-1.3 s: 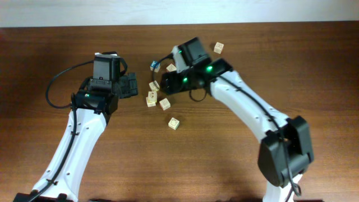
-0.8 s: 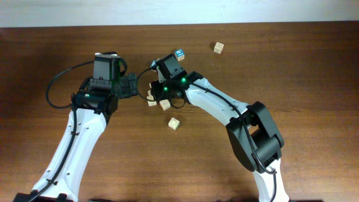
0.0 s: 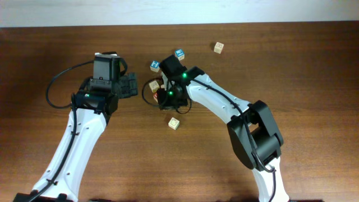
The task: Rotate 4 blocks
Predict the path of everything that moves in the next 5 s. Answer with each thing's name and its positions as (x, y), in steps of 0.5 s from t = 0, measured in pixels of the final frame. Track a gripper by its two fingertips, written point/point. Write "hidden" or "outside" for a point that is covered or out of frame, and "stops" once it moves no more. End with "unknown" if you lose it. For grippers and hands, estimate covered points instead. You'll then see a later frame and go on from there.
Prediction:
wooden block with red side: hidden hidden (172, 90) (172, 90) (172, 90) hidden (182, 92) (182, 92) hidden (194, 88) (194, 88)
wooden block with green side: (174, 123) (174, 123) (175, 123) (181, 111) (186, 93) (188, 93) (192, 94) (192, 94) hidden (207, 88) (207, 88)
robot's right gripper: (161, 108)/(162, 108) (181, 94)/(182, 94) (167, 128)/(183, 126) (177, 118)/(184, 118) (173, 84)/(181, 84) (174, 85)/(175, 85) (165, 84)/(171, 84) (164, 86)/(169, 86) (178, 103)/(189, 102) (186, 82)/(202, 77) (239, 54)/(281, 43)

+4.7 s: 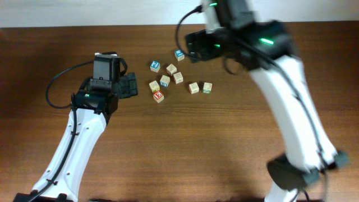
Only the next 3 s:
robot's left gripper: (100, 83)/(130, 80) (100, 83)/(130, 80) (100, 83)/(129, 79) (100, 82)/(129, 79) (99, 83)/(128, 80) (77, 126)/(109, 122) (78, 130)/(110, 126)
robot's right gripper: (189, 46)/(220, 36) (244, 45)/(285, 38) (271, 106)/(302, 109) (255, 122)/(284, 123) stops

